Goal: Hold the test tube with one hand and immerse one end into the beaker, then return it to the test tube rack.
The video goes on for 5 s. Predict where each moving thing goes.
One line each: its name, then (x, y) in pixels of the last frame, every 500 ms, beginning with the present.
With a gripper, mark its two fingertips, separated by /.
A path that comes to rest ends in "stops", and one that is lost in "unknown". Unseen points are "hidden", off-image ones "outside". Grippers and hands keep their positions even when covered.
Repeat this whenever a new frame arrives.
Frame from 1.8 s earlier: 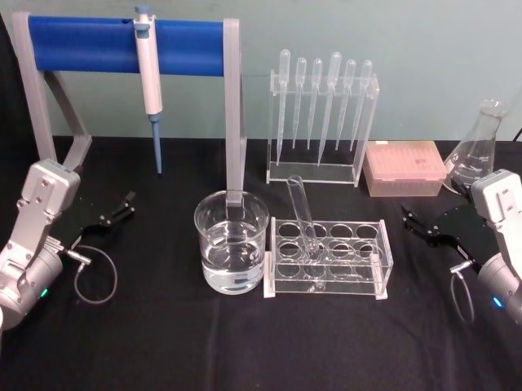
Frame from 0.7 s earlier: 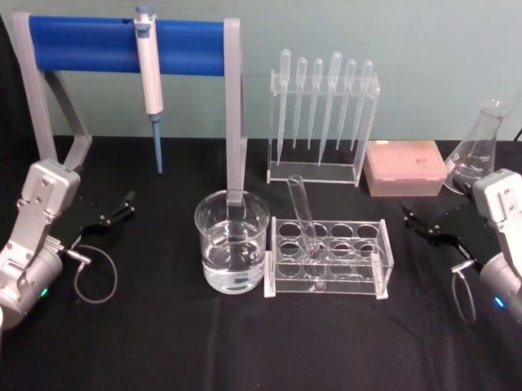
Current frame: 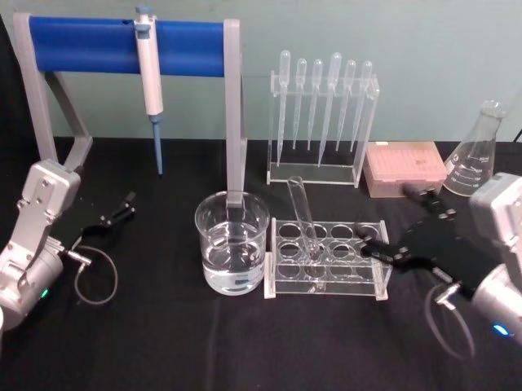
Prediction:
glass test tube: (308, 232) (308, 232) (308, 232) (308, 233) (314, 217) (325, 187) (328, 180) stops
robot's right gripper: (363, 229)/(408, 192) (297, 240)/(332, 199) (277, 231)/(305, 198) (285, 219)/(297, 205) (296, 201)/(305, 192) (313, 161)/(323, 153) stops

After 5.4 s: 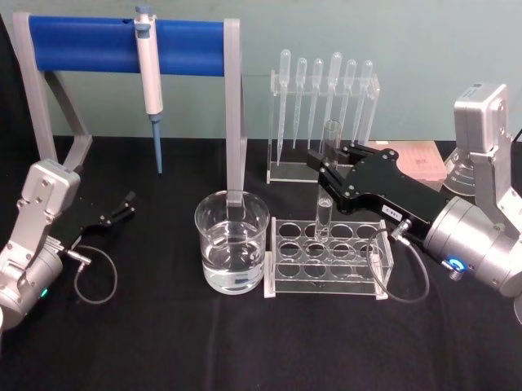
glass test tube: (327, 181) (327, 181) (327, 181) (327, 181) (327, 181) (327, 181) (324, 176) (296, 154) (240, 160) (232, 205) (236, 217)
robot's right gripper: (313, 161)/(323, 153) (313, 161)/(323, 153) (313, 161)/(323, 152) (313, 161)/(323, 152) (313, 161)/(323, 153) (313, 161)/(323, 152) (313, 161)/(323, 152) (275, 126)/(285, 116) (217, 141)/(227, 131) (217, 188)/(226, 179) (220, 199)/(229, 190)

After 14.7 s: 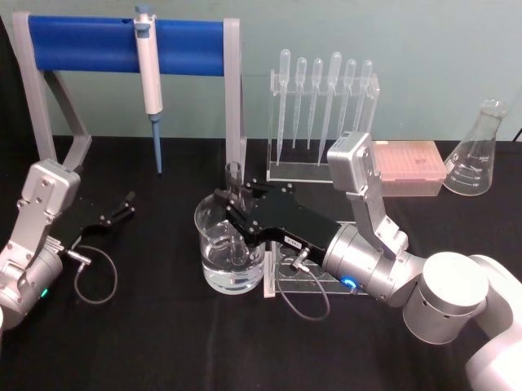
glass test tube: (236, 216) (236, 216) (245, 168) (280, 135) (330, 160) (326, 184) (322, 194) (319, 204) (315, 213) (312, 222) (308, 231)
robot's right gripper: (220, 198)/(229, 189) (220, 198)/(229, 189) (216, 153)/(225, 143) (274, 104)/(285, 94) (318, 140)/(328, 131) (313, 165)/(324, 156) (312, 175)/(322, 167) (305, 186)/(315, 178) (302, 197)/(312, 189) (290, 213)/(309, 196) (332, 235)/(373, 206)

